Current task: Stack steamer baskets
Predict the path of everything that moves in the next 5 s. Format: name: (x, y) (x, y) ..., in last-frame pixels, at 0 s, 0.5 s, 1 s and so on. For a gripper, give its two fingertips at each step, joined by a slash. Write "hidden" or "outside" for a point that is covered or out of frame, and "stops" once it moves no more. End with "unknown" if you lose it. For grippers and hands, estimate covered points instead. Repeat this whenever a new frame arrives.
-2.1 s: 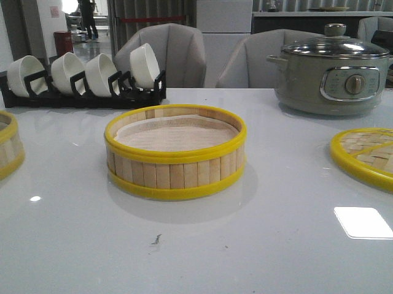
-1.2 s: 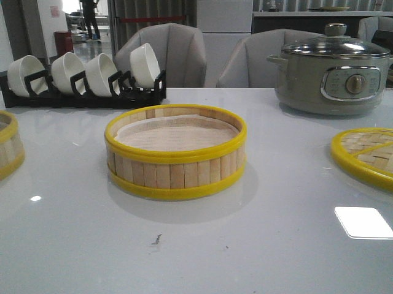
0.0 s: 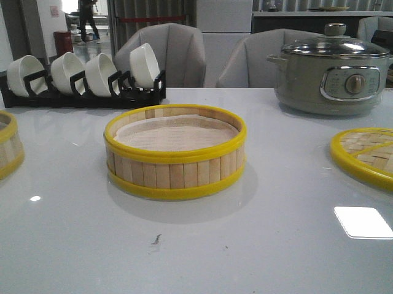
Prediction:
bamboo steamer basket with yellow rims: (0, 147) (0, 147) (0, 147) (0, 148) (0, 143) (75, 98) (152, 91) (172, 116) stops
robot's left gripper: outside outside outside/(24, 141) (11, 154)/(34, 156) (17, 149)/(27, 150) (107, 78)/(115, 79) (226, 92)/(235, 95) (235, 120)/(244, 123) (233, 117)/(247, 123) (235, 61)/(256, 66) outside

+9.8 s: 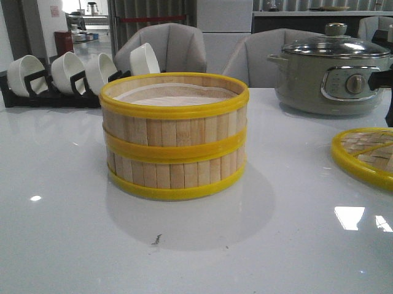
woven steamer lid with yellow rim: (392, 159) (392, 160) (392, 160) (392, 154) (360, 91) (256, 38) (190, 56) (179, 78) (178, 83) (176, 81) (176, 86)
robot's right gripper: outside outside outside outside (392, 37)/outside outside (180, 9)/(195, 11) (180, 37)/(194, 37) (178, 37)/(193, 38) (177, 36)/(191, 36) (174, 40)/(188, 40)

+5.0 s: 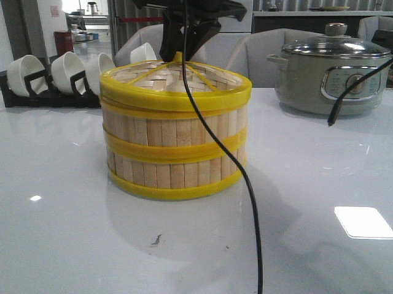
robot's right gripper: (174, 40)/(188, 40) (165, 36)/(189, 38) (165, 36)/(189, 38) outside outside outside outside outside outside outside outside

